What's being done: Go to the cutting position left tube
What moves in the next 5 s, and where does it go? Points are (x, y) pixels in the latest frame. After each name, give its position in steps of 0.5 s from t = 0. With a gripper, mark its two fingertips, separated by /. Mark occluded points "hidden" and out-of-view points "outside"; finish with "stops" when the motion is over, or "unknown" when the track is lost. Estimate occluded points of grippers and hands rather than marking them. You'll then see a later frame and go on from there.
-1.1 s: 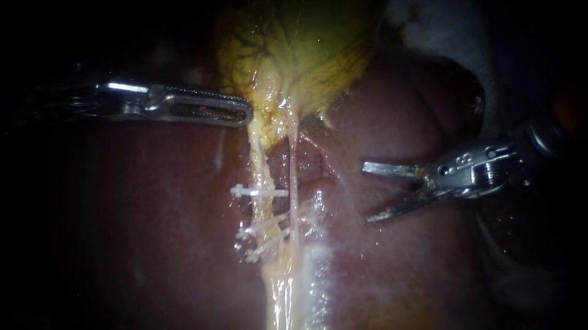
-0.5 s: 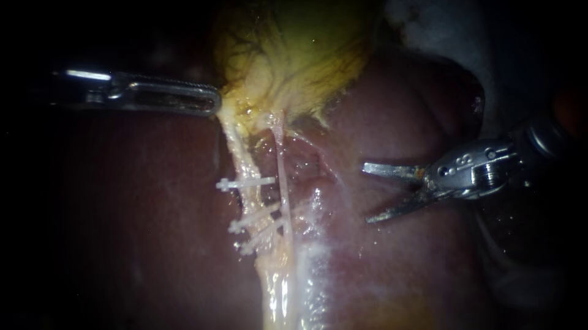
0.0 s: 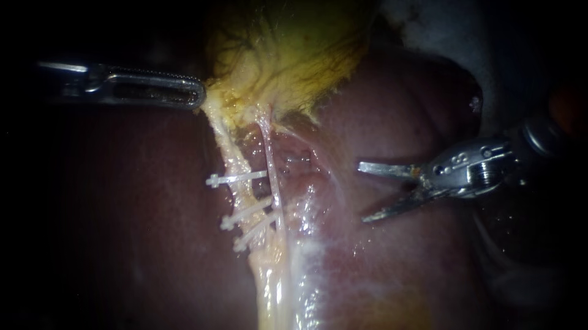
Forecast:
pale cystic duct with white clips: (243, 186) (243, 186) (243, 186) (243, 186) (243, 186) (243, 186) (243, 186) (240, 187) (233, 189) (230, 190) (228, 190)
right gripper: (357, 166)/(362, 220) (308, 168)/(313, 221) (279, 180)/(289, 229) (260, 182)/(271, 226) (255, 181)/(271, 218) (255, 181)/(261, 212) (248, 187)/(242, 216) (221, 193)/(223, 223) (190, 199)/(210, 232) (175, 202)/(200, 237) (167, 198)/(195, 239)

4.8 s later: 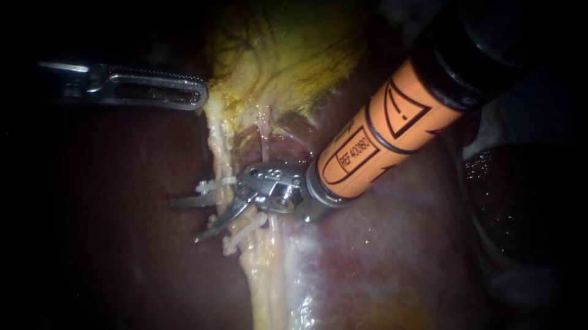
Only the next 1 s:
right gripper: (169, 202)/(195, 241) (164, 192)/(195, 237) (157, 199)/(166, 214)

